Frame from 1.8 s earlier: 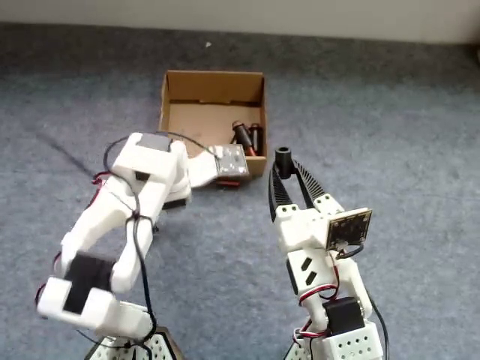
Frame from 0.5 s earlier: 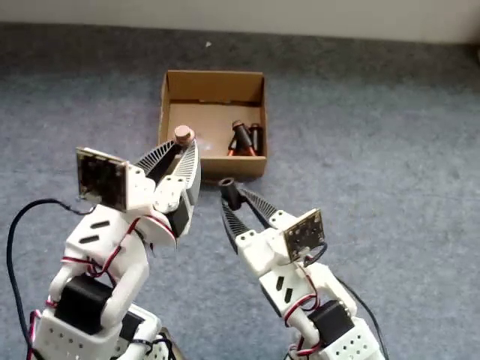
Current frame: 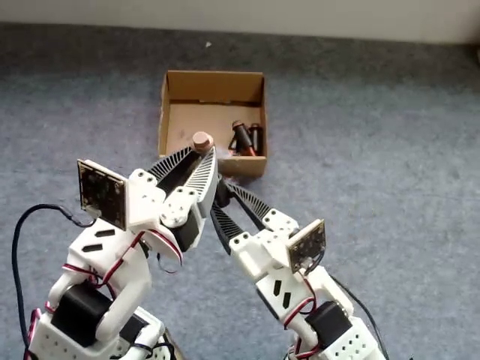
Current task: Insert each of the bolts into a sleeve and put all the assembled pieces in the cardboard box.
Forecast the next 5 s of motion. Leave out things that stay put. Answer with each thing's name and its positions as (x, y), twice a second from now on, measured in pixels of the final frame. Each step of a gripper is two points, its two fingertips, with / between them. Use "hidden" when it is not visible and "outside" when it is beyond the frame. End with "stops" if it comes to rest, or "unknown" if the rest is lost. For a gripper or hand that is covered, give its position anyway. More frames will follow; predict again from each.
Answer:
copper bolt: (209, 157) (204, 151) (203, 149) (202, 150) (206, 155) (214, 169) (222, 183) (237, 169) (252, 155) (247, 131) (254, 129)
black sleeve: (221, 191) (220, 183) (219, 183) (218, 181) (218, 183) (220, 182) (222, 182) (236, 168) (251, 155) (245, 129) (253, 124)
left gripper: (193, 147)/(214, 147) (187, 141)/(209, 140) (185, 138)/(206, 137) (183, 139)/(206, 137) (185, 142)/(209, 142) (174, 145)/(206, 148) (163, 147)/(204, 155) (131, 169)/(157, 172) (99, 191)/(109, 189) (93, 196)/(100, 193) (86, 197)/(93, 195)
right gripper: (211, 200)/(227, 184) (209, 193)/(227, 177) (209, 193)/(227, 176) (208, 191)/(226, 174) (207, 194)/(226, 174) (210, 191)/(229, 173) (212, 187)/(233, 171) (227, 174)/(247, 161) (241, 160)/(261, 152) (237, 132)/(254, 126) (244, 114)/(260, 112)

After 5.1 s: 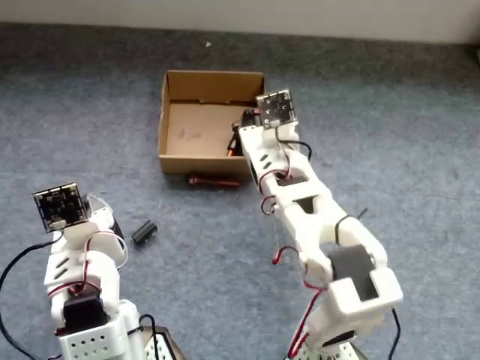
black sleeve: (145, 232) (145, 232) (145, 232) hidden hidden (169, 229) (185, 225) (198, 223) (201, 223) (209, 221) (237, 218)
left gripper: (84, 197)/(91, 195) (52, 209)/(59, 207) (42, 210)/(49, 208) (38, 211)/(45, 209) (36, 212)/(43, 210) (36, 212)/(43, 210) (36, 212)/(43, 210) (36, 212)/(43, 210) (36, 212)/(43, 210) (44, 207)/(52, 205) (72, 197)/(87, 193)
right gripper: (246, 112)/(262, 110) (204, 162)/(231, 154) (136, 235)/(169, 219) (139, 234)/(166, 222) (146, 234)/(167, 224) (158, 233)/(176, 225) (178, 228)/(196, 223) (190, 225)/(209, 222) (192, 225)/(211, 221) (201, 221)/(219, 217) (235, 214)/(253, 214)

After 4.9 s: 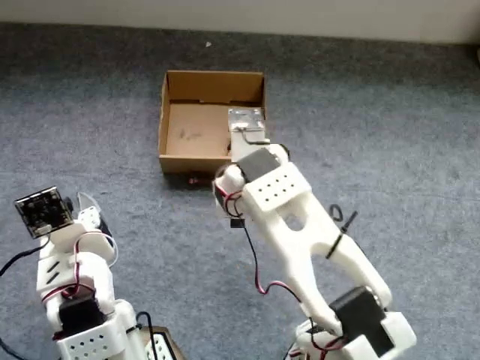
copper bolt: (214, 182) (214, 182) (214, 182) (214, 182) (214, 182) (214, 182) (214, 182) (214, 185) (214, 191) (214, 195) (214, 196)
black sleeve: (237, 218) hidden (289, 209) (295, 207) (301, 206) stops
left gripper: (66, 197)/(79, 193) (97, 194)/(118, 192) (137, 193)/(165, 196) (174, 192)/(205, 197) (192, 191)/(226, 193) (191, 188)/(227, 183) (190, 186)/(226, 178) (188, 192)/(221, 188) (186, 203)/(214, 205) (178, 205)/(205, 212) (189, 194)/(215, 206)
right gripper: (228, 215)/(247, 214) (261, 207)/(279, 211) (279, 204)/(296, 210) (288, 202)/(304, 210) (294, 201)/(310, 209) stops

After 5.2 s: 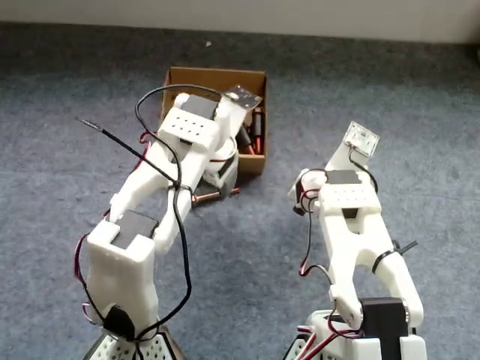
copper bolt: (214, 196) hidden hidden (155, 202) (154, 204) (158, 208) (159, 209) (159, 209) (159, 209) (177, 202) (197, 193)
left gripper: (199, 186)/(224, 200) (210, 197)/(222, 210) (189, 197)/(198, 202) (153, 191)/(163, 189) (145, 191)/(157, 189) (144, 194)/(177, 188) (125, 171)/(142, 176) (135, 181)/(142, 204) (149, 198)/(153, 217) (171, 202)/(174, 216) (191, 199)/(194, 213)

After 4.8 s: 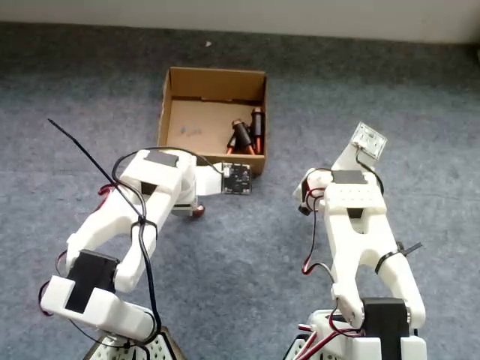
copper bolt: (194, 195) (201, 191) (202, 191) hidden hidden hidden (191, 164) (197, 166) (211, 174) (215, 179) (221, 196)
black sleeve: (307, 206) (307, 206) (307, 206) hidden hidden hidden (269, 199) (244, 204) (226, 200) (224, 202) (222, 204)
left gripper: (188, 200)/(191, 213) (196, 198)/(198, 213) (197, 197)/(199, 209) (197, 190)/(200, 201) (197, 182)/(202, 193) (185, 169)/(200, 175) (180, 157)/(199, 160) (184, 155)/(205, 156) (199, 162)/(221, 166) (204, 167)/(224, 171) (209, 176)/(233, 186)
right gripper: (301, 201)/(316, 210) (301, 201)/(316, 210) (301, 201)/(316, 210) (302, 195)/(317, 203) (304, 188)/(319, 196) (289, 188)/(304, 185) (259, 197)/(277, 195) (234, 203)/(252, 196) (218, 208)/(234, 189) (217, 209)/(231, 190) (215, 211)/(232, 193)

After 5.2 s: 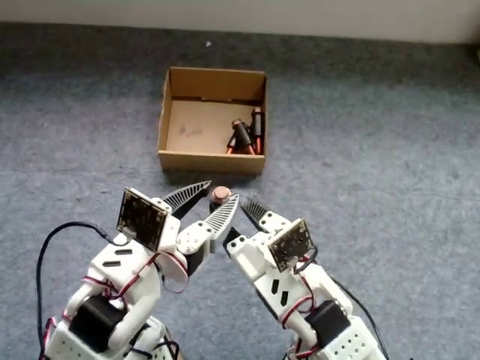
copper bolt: (223, 205) (235, 204) (247, 199) (251, 176) (247, 140) (248, 129) (242, 134) stops
black sleeve: (221, 205) (235, 205) (246, 200) (250, 177) (246, 139) (246, 126) (240, 129) stops
assembled bolt and sleeve: (244, 137) (244, 137) (244, 137) (244, 137) (244, 137) (240, 139) (232, 143) stops
assembled bolt and sleeve: (235, 139) (235, 139) (235, 139) (235, 139) (235, 139) (232, 139) (224, 137) stops
left gripper: (211, 182)/(239, 195) (153, 168)/(187, 173) (132, 200)/(151, 203) (122, 219)/(131, 221) (126, 219)/(134, 221) (126, 219)/(134, 221) (126, 219)/(134, 221) (126, 219)/(134, 221) (126, 219)/(134, 221) (126, 221)/(135, 224) (129, 233)/(137, 235)
right gripper: (215, 211)/(233, 194) (224, 201)/(243, 192) (236, 197)/(256, 189) (238, 174)/(259, 166) (234, 136)/(254, 128) (240, 119)/(255, 115) (250, 131)/(259, 129) (266, 173)/(272, 172) (283, 183)/(289, 181) (288, 213)/(294, 212) (287, 247)/(293, 245)

